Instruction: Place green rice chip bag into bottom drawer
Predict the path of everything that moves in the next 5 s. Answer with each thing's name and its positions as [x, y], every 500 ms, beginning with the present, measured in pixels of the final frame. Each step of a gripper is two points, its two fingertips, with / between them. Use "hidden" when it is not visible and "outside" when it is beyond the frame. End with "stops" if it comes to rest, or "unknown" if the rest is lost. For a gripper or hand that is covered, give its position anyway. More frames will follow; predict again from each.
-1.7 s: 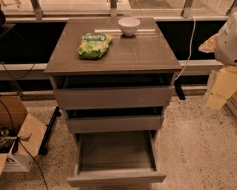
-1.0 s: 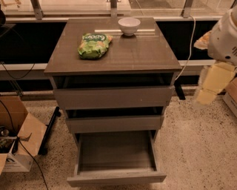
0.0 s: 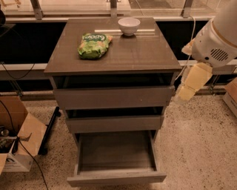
robot gripper: [179, 101]/[183, 50] [153, 86]/[162, 42] [127, 71]/[141, 33] [126, 69]/[141, 31] [115, 67]/[133, 32] [102, 60]/[122, 29] [94, 55]/[114, 29] [87, 53]/[107, 31] [84, 54]/[103, 35] [83, 54]/[99, 40] [89, 53]/[97, 43]

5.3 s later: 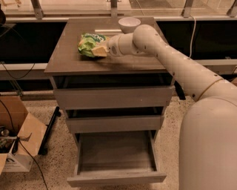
green rice chip bag: [94, 45] [100, 52] [107, 59] [109, 94] [111, 129] [110, 129] [108, 129] [113, 132] [116, 137] [121, 143] [125, 147]
robot gripper: [93, 51]/[97, 45] [98, 60]/[103, 53] [104, 68]/[108, 61] [110, 99]/[113, 93] [116, 131]/[119, 124] [115, 131]/[118, 124] [112, 130]/[115, 124] [116, 132]/[119, 127] [119, 136]/[122, 132] [123, 142]/[126, 138] [127, 147]/[129, 143]

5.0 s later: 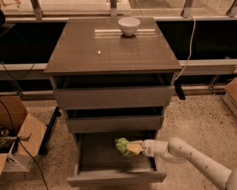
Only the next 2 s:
green rice chip bag: [125, 147] [130, 153] [130, 155] [129, 156] [126, 161]
robot gripper: [127, 147]/[129, 143] [130, 152]/[133, 149] [130, 154]/[133, 151] [129, 154]/[133, 150] [126, 156]/[136, 150]

